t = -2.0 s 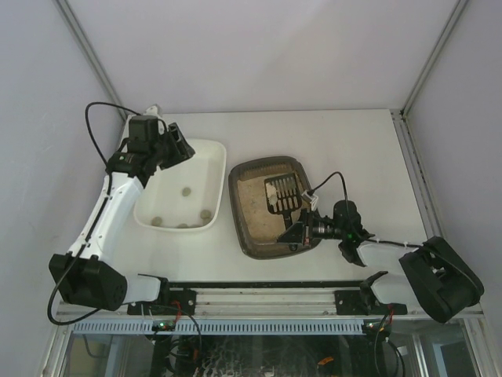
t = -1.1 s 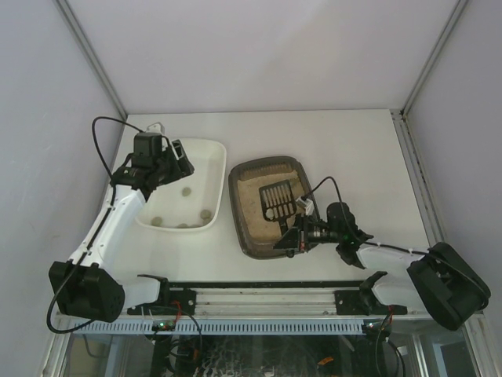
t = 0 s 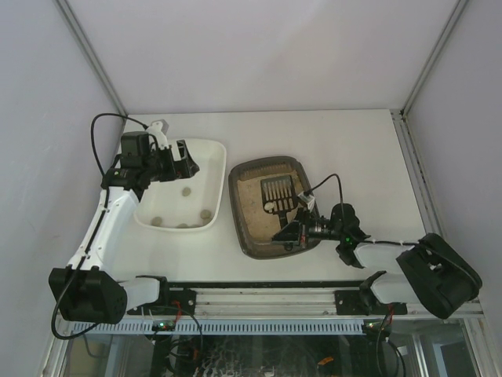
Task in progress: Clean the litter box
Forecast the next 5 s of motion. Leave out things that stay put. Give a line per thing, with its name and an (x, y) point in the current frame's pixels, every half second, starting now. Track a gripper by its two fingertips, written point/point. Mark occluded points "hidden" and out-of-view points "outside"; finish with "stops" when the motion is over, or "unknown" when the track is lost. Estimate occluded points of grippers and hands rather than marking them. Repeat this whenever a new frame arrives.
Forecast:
black slotted litter scoop: (281, 206) (249, 200) (218, 195) (202, 186) (237, 170) (259, 194) (276, 202) (285, 199) (291, 198) (291, 189) (295, 189)
small grey-green clump: (269, 207) hidden hidden hidden hidden (199, 180) (198, 181) (198, 181) (198, 181) (198, 181) hidden
robot's left gripper: (173, 171)/(197, 168) (160, 161)/(182, 156) (126, 171)/(148, 159) (112, 184)/(138, 171) (120, 184)/(146, 175) (171, 154)/(194, 158) (221, 130)/(241, 136) (262, 149)/(278, 160) (267, 145)/(283, 155) (265, 159)/(281, 169) (258, 171)/(274, 181)
robot's right gripper: (270, 238)/(271, 239) (257, 217)/(259, 217) (217, 207)/(220, 206) (229, 212)/(231, 210) (228, 203)/(230, 201) (255, 231)/(257, 231) (260, 223)/(261, 226) (264, 210)/(264, 213) (265, 201)/(265, 204) (271, 195)/(272, 198) (279, 194)/(280, 197)

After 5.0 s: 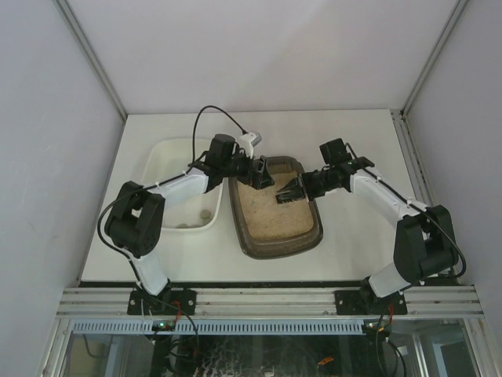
black slotted litter scoop: (295, 188) (295, 189) (294, 188) (293, 186) (296, 188) (292, 193) (294, 198) (296, 204) (299, 206) (302, 208) (302, 212)
brown litter box: (275, 207) (277, 207) (278, 207) (278, 207) (281, 209) (288, 213) (289, 213) (290, 214) (290, 215) stops
larger grey-green clump: hidden hidden hidden hidden hidden (290, 184) (290, 188) (291, 193) (294, 191) (293, 198) (288, 212)
robot's left gripper: (258, 173)/(274, 182) (255, 178)/(272, 185) (258, 137)/(275, 149) (252, 149)/(269, 159) (251, 167)/(266, 174) (248, 180)/(263, 185) (248, 181)/(263, 185) (248, 182)/(263, 186) (247, 187)/(262, 191) (243, 193)/(259, 197) (235, 191)/(250, 200)
robot's right gripper: (280, 193)/(281, 196) (281, 199)/(282, 202) (273, 196)/(274, 199) (273, 193)/(274, 196) (281, 194)/(281, 197) (278, 199)/(279, 201) (279, 202)/(281, 205) (284, 217)/(285, 219) (291, 225)/(292, 227) (301, 235)/(302, 236) (295, 245)/(297, 245)

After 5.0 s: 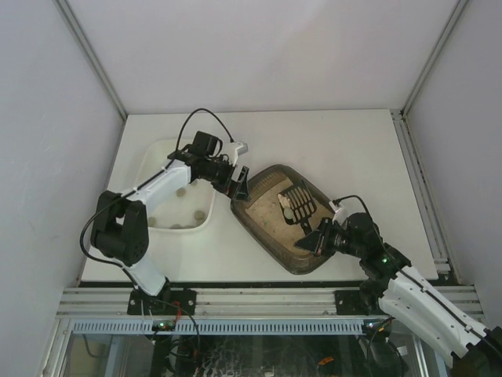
black slotted litter scoop: (302, 213) (309, 210) (310, 210) (312, 210) (312, 210) (311, 211) (309, 214) (306, 217) (308, 215) (311, 212) (299, 212)
larger grey-green clump: (288, 213) (295, 209) (295, 209) (298, 208) (303, 209) (304, 210) (303, 211) (305, 216) (301, 216) (301, 212) (284, 207)
robot's left gripper: (235, 190)/(250, 199) (224, 188)/(240, 200) (216, 186)/(232, 200) (211, 194)/(226, 209) (206, 195)/(222, 212) (203, 197)/(219, 214) (201, 197)/(217, 214) (201, 197)/(218, 213) (201, 195)/(219, 211) (200, 195)/(219, 210) (175, 180)/(195, 188)
robot's right gripper: (295, 244)/(296, 245) (299, 243)/(300, 243) (298, 243)/(299, 243) (301, 241)/(301, 241) (302, 241)/(302, 242) (303, 235)/(303, 236) (303, 242)/(304, 243) (302, 243)/(302, 244) (302, 244)/(303, 245) (296, 248)/(297, 249) (295, 245)/(296, 246)

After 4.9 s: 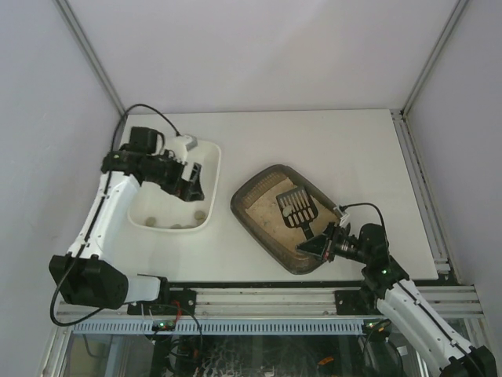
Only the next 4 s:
black slotted litter scoop: (302, 216) (271, 185) (207, 168) (193, 199) (228, 183) (288, 200) (286, 214) (281, 223) (281, 223)
larger grey-green clump: (287, 210) (257, 183) (196, 168) hidden (158, 223) stops
robot's left gripper: (183, 186)/(203, 197) (151, 169)/(172, 171) (108, 176)/(134, 168) (92, 183)/(120, 170) (101, 189)/(126, 175) (107, 185)/(132, 171) (109, 184)/(134, 171) (111, 184)/(135, 171) (114, 183)/(139, 171)
robot's right gripper: (295, 247)/(296, 248) (270, 219)/(271, 220) (213, 197)/(215, 197) (217, 218)/(219, 215) (246, 210)/(249, 208) (295, 231)/(297, 230) (292, 238)/(295, 239) (289, 233)/(312, 233) (296, 178)/(323, 175)

